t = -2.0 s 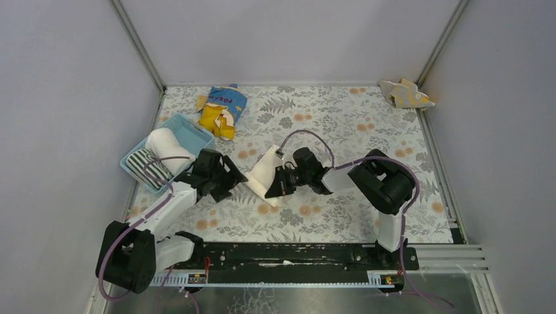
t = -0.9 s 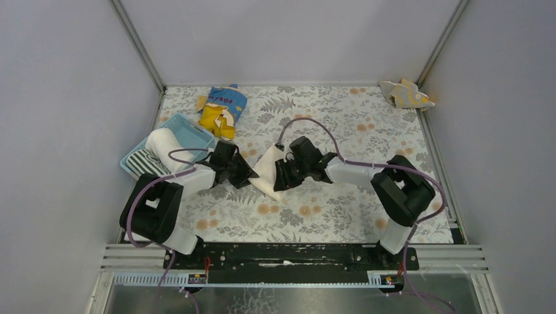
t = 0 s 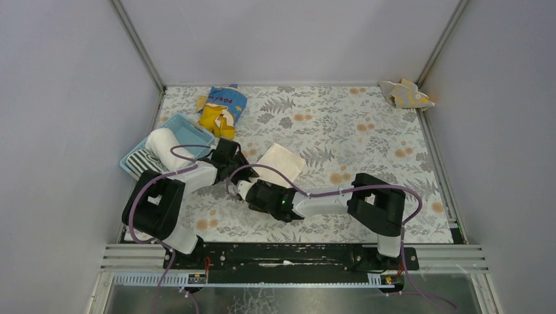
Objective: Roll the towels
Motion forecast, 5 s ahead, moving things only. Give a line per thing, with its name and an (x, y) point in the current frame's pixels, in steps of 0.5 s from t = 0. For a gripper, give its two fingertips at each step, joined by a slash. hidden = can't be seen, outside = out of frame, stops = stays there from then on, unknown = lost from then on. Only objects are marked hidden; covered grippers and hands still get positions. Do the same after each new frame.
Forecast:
white towel: (275, 172) (271, 175) (269, 178) (268, 180) (270, 180) (271, 180) (271, 180) (271, 180) (269, 180) (266, 182) (265, 184)
robot's left gripper: (252, 180)/(258, 176) (241, 186)/(253, 176) (233, 188)/(249, 175) (239, 191)/(254, 179) (246, 185)/(257, 175) (246, 185)/(257, 175) (246, 184)/(258, 175) (247, 183)/(258, 173) (235, 188)/(250, 174) (237, 192)/(253, 176) (243, 189)/(255, 176)
robot's right gripper: (270, 202)/(275, 189) (266, 199)/(268, 196) (262, 201)/(263, 200) (268, 199)/(268, 199) (269, 194)/(273, 195) (265, 192)/(276, 185) (262, 203)/(272, 190) (267, 200)/(273, 192) (262, 200)/(266, 196) stops

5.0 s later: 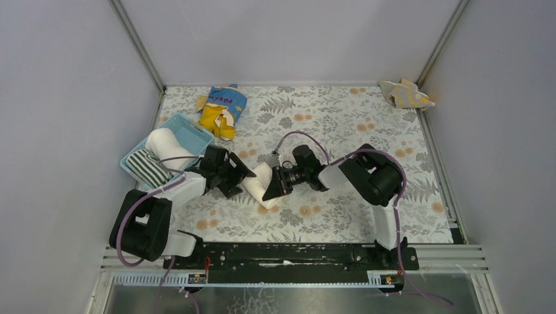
robot's left gripper: (243, 189)/(255, 176) (250, 182)/(258, 174) (251, 181)/(257, 175) (251, 181)/(258, 175) (251, 180)/(259, 173) (237, 179)/(252, 165) (232, 191)/(246, 174) (249, 197)/(261, 182) (253, 193)/(263, 181) (257, 193)/(267, 181) (262, 190)/(267, 184)
robot's right gripper: (263, 200)/(265, 200) (268, 197)/(275, 195) (264, 198)/(275, 185) (262, 206)/(271, 189) (268, 201)/(274, 190) (265, 199)/(271, 192) (260, 201)/(264, 198) (263, 199)/(266, 199) stops

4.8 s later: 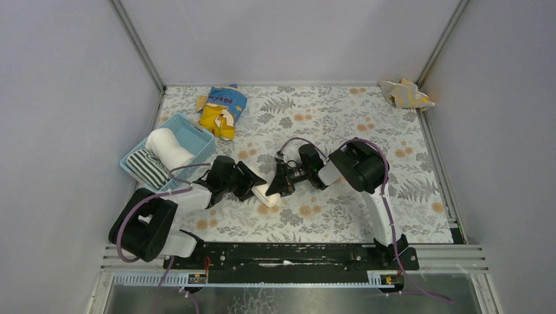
white towel: (262, 189) (259, 182) (236, 150) (204, 131) (191, 137) (190, 138) (190, 138) hidden hidden hidden hidden
robot's left gripper: (259, 192)/(267, 183) (261, 185)/(266, 181) (239, 153)/(244, 149) (195, 117)/(199, 112) (186, 142)/(190, 137) (189, 146)/(196, 139) (184, 144)/(196, 132) (189, 147)/(210, 133) (203, 154)/(227, 147) (198, 153)/(222, 145) (195, 146)/(220, 138)
robot's right gripper: (267, 196)/(269, 199) (268, 191)/(275, 194) (288, 185)/(303, 181) (301, 183)/(320, 176) (302, 183)/(322, 176) (303, 183)/(322, 175) (304, 177)/(325, 170) (321, 154)/(346, 147) (361, 122)/(385, 119) (387, 98)/(408, 99) (393, 100)/(394, 100)

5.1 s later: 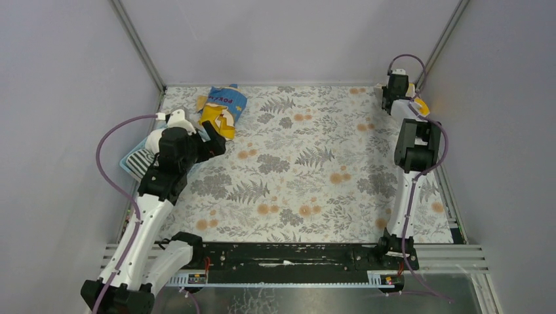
yellow and grey patterned towel: (406, 98) (337, 126) (320, 153) (317, 165) (320, 165) (308, 167) (294, 176) (285, 180) (287, 179) (295, 177) (301, 175)
robot's left gripper: (200, 145)/(224, 138) (222, 152)/(244, 148) (241, 165)/(263, 162) (270, 163)/(293, 163) (280, 160)/(301, 162) (271, 167)/(279, 168) (233, 179)/(247, 175) (265, 160)/(284, 162) (283, 160)/(290, 163) (248, 130)/(248, 130) (232, 139)/(246, 134)
robot's right gripper: (390, 103)/(391, 103) (337, 126)/(338, 126) (301, 178)/(310, 176) (337, 155)/(351, 155) (343, 155)/(353, 155) (343, 159)/(343, 159) (328, 187)/(328, 187) (322, 188)/(322, 188) (322, 188)/(322, 188) (341, 186)/(341, 186) (342, 199)/(347, 200)

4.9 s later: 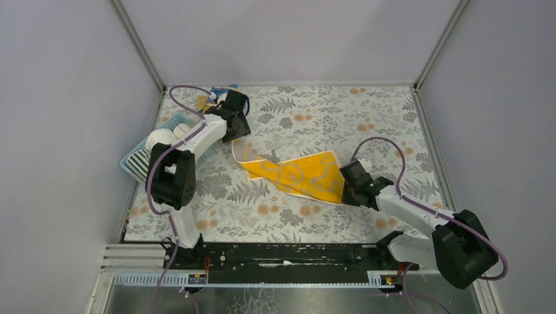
robot's left gripper: (232, 138)/(243, 133) (225, 152)/(244, 144) (235, 171)/(244, 168) (249, 177)/(252, 176) (246, 184)/(249, 183) (238, 204)/(240, 203) (235, 188)/(245, 183) (247, 193)/(257, 189) (246, 179)/(260, 175) (233, 153)/(244, 152) (235, 155)/(242, 155)
robot's right gripper: (344, 199)/(346, 200) (334, 178)/(346, 180) (322, 165)/(332, 165) (317, 162)/(325, 163) (325, 151)/(331, 153) (341, 143)/(348, 146) (344, 148)/(354, 153) (351, 183)/(363, 189) (355, 172)/(369, 179) (351, 146)/(364, 149) (350, 148)/(363, 150)

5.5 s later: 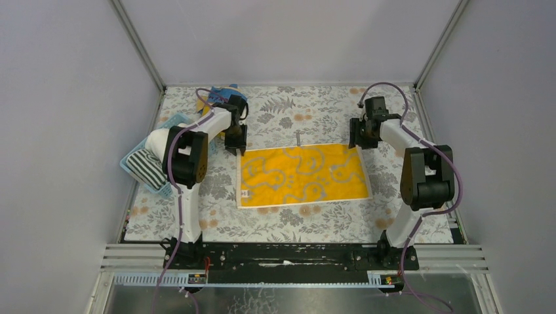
yellow and grey patterned towel: (303, 175) (303, 175) (303, 175) (303, 175) (303, 175) (303, 175) (302, 161) (300, 160) (300, 169) (300, 171) (301, 173)
robot's left gripper: (236, 154)/(241, 154) (237, 154)/(241, 154) (237, 154)/(240, 154) (237, 154)/(240, 154) (238, 154)/(240, 154) (240, 153)/(240, 153) (239, 137)/(239, 137) (234, 141)/(234, 141) (232, 159)/(232, 159) (235, 173)/(235, 173) (237, 179)/(237, 179)
robot's right gripper: (349, 146)/(361, 147) (350, 140)/(360, 139) (352, 146)/(361, 144) (353, 145)/(360, 143) (355, 145)/(357, 145) (361, 143)/(361, 143) (362, 128)/(362, 128) (366, 133)/(366, 133) (367, 150)/(367, 150) (368, 160)/(368, 160) (369, 166)/(369, 166)

